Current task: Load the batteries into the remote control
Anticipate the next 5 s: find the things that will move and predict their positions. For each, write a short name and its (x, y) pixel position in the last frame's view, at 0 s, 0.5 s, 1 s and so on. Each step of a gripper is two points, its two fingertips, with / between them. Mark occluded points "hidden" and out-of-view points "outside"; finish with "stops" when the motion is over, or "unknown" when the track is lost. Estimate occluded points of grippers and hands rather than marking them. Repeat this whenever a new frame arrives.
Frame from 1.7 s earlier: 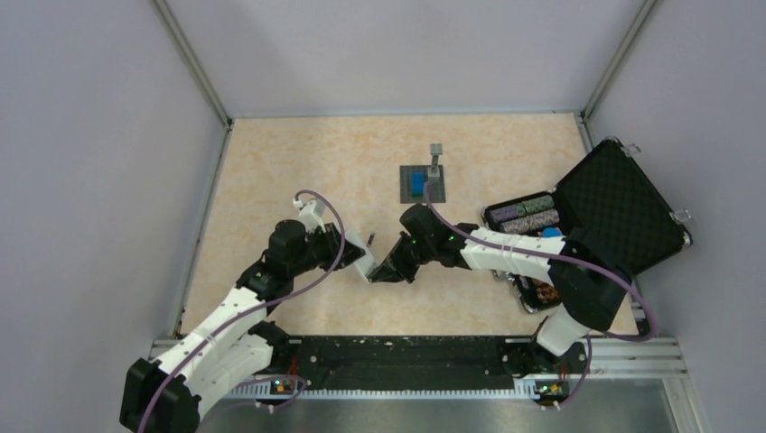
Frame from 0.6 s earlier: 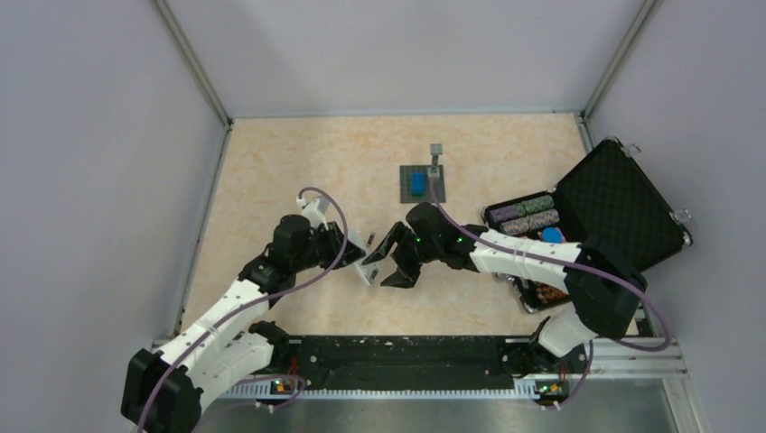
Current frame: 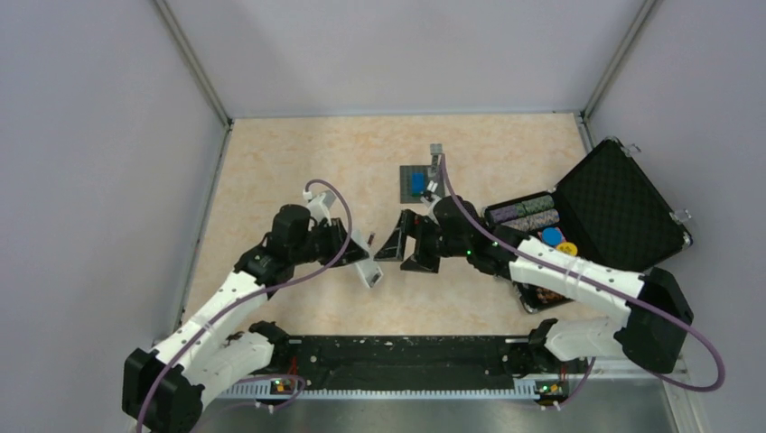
robot's left gripper: (363, 255)/(367, 254) (369, 259)/(373, 258) (373, 260)/(377, 259) (374, 259)/(377, 258) (374, 259)/(378, 257) (376, 258)/(379, 256) (377, 256)/(380, 255) (379, 252)/(382, 250) stops
robot's right gripper: (376, 257)/(400, 266) (375, 281)/(399, 268) (374, 286)/(397, 272) (377, 287)/(396, 275) (377, 286)/(392, 277) (379, 285)/(390, 278) (382, 281)/(391, 276) (383, 276)/(393, 271) stops

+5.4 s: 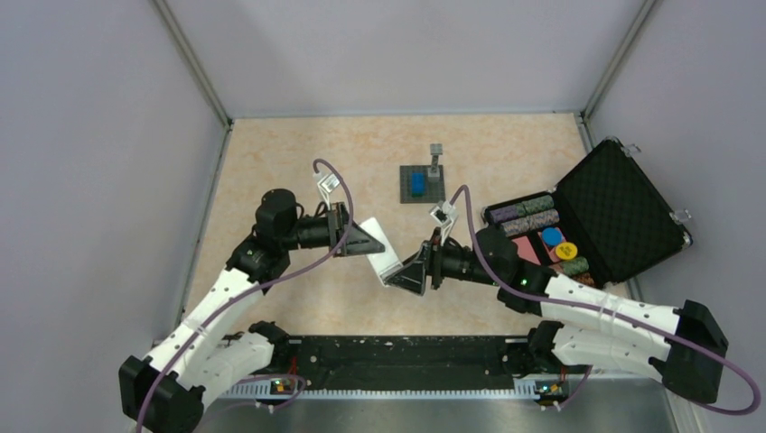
white remote control: (381, 251) (372, 257) (344, 246) (322, 243) (313, 242) (309, 242) (310, 241) (329, 236) (345, 205) (338, 192) (331, 191)
small black battery: (391, 276) (383, 281) (361, 261) (341, 252) (334, 249) (330, 248) (331, 248) (352, 245) (372, 211) (367, 194) (361, 191)
small black battery: hidden hidden (371, 239) (371, 239) (371, 239) (373, 241) (380, 243) (403, 244) hidden (383, 182) (360, 186)
robot's left gripper: (383, 247)/(384, 247) (374, 252)/(376, 253) (344, 239)/(348, 241) (321, 237)/(326, 238) (313, 236)/(318, 238) (306, 235)/(312, 235) (308, 238)/(313, 239) (331, 230)/(335, 231) (345, 199)/(347, 198) (339, 186)/(339, 183) (330, 185)/(328, 182)
robot's right gripper: (388, 276)/(399, 265) (400, 269)/(417, 258) (395, 243)/(406, 241) (375, 245)/(392, 245) (367, 234)/(381, 235) (368, 235)/(378, 234) (378, 236)/(379, 236) (404, 222)/(404, 222) (419, 165)/(419, 165) (388, 161)/(388, 161) (357, 171)/(358, 171)

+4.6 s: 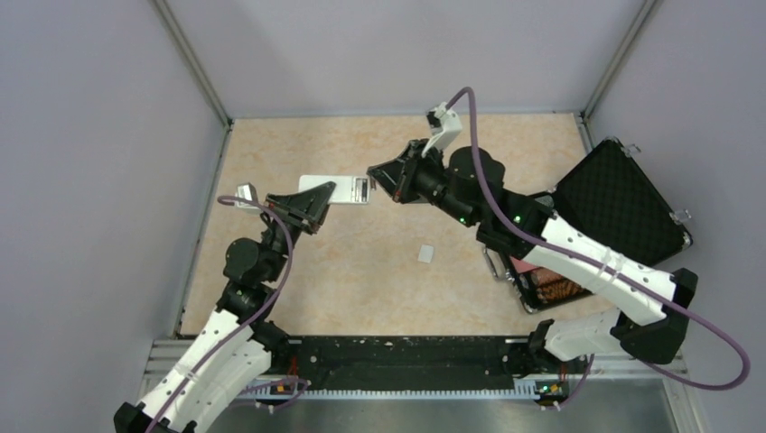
white remote control: (334, 190) (330, 191) (328, 198) (326, 201) (326, 203) stops
small black battery: (373, 183) (356, 188) (352, 196) (349, 200) (348, 202) (348, 204) (348, 206) hidden hidden hidden hidden
robot's left gripper: (333, 184)/(332, 182) (330, 186)/(328, 183) (329, 194)/(326, 191) (326, 195)/(323, 192) (325, 199)/(322, 196) stops
robot's right gripper: (371, 169)/(371, 169) (354, 169)/(354, 169) (353, 176)/(354, 176) (349, 185)/(350, 185) (348, 191)/(348, 191) (347, 190)/(348, 189) (347, 187)/(348, 187) (345, 192)/(347, 191) (344, 193)/(348, 193) (344, 195)/(351, 195) (344, 195)/(356, 195)

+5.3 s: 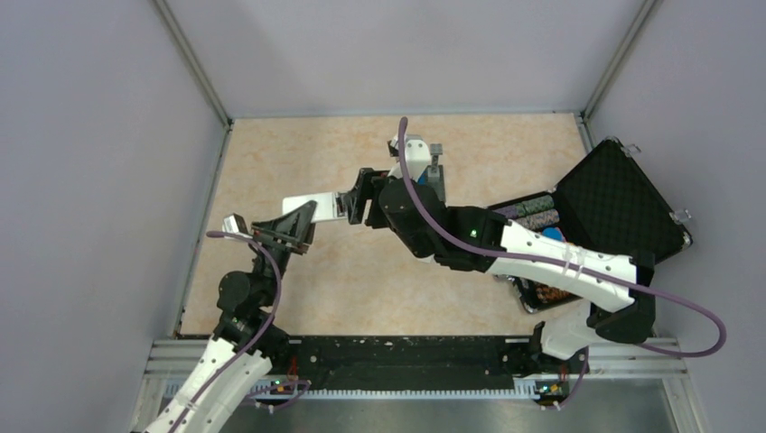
robot's right gripper: (346, 195)/(376, 193) (340, 190)/(376, 190) (337, 193)/(365, 194) (339, 192)/(362, 194) (345, 196)/(363, 198) (347, 199)/(366, 199) (342, 189)/(367, 191) (339, 189)/(362, 190) (341, 191)/(359, 193) stops

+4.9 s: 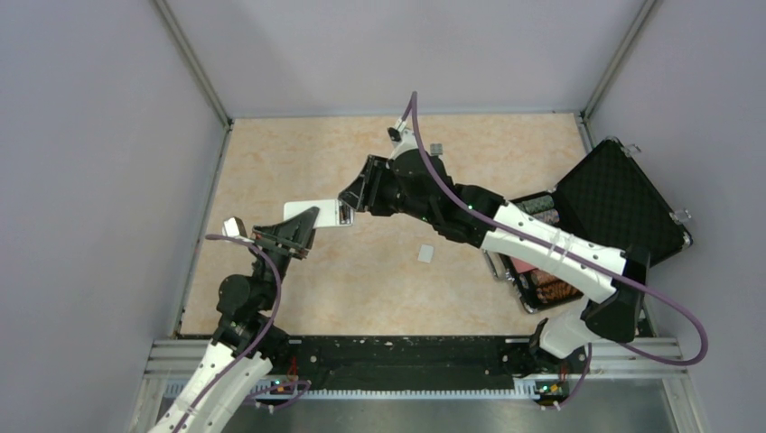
robot's right gripper: (341, 196)/(354, 197) (345, 196)/(357, 197) (346, 199)/(358, 199) (350, 190)/(380, 182) (356, 193)/(381, 213) (345, 188)/(358, 224) (338, 190)/(346, 219) (334, 195)/(341, 218) (335, 197)/(340, 216) stops

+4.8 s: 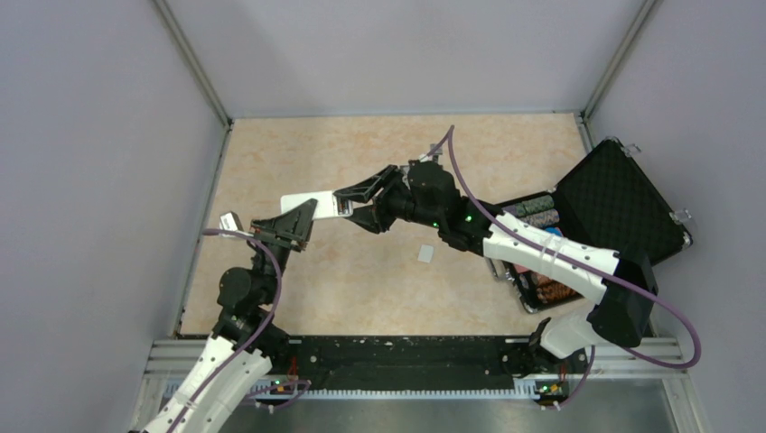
white remote control: (317, 206) (316, 206) (313, 205) (308, 205) (304, 207) (297, 223) (307, 235) (316, 241) (315, 237) (313, 231) (322, 230)
small black battery: (346, 206) (344, 205) (341, 204) (337, 204) (334, 205) (328, 222) (336, 237) (342, 247) (339, 244) (337, 239) (345, 239)
small black battery: (340, 206) (339, 205) (337, 204) (332, 204) (328, 205) (322, 222) (331, 236) (337, 246) (336, 243) (333, 238) (341, 238)
robot's left gripper: (315, 200)/(314, 199) (315, 200)/(313, 198) (309, 199)/(307, 197) (307, 200)/(305, 197) (302, 203)/(300, 199) (294, 218)/(294, 216) (306, 230)/(307, 228) (316, 239)/(319, 236) (311, 232)/(314, 229) (308, 226)/(312, 223) (318, 224)/(322, 221)
robot's right gripper: (336, 196)/(342, 212) (336, 196)/(341, 208) (331, 195)/(336, 205) (329, 197)/(334, 204) (326, 198)/(339, 213) (355, 196)/(369, 212) (415, 231)/(441, 232) (427, 264)/(441, 245) (429, 263)/(436, 244) (428, 262)/(432, 249) (428, 255)/(433, 241)

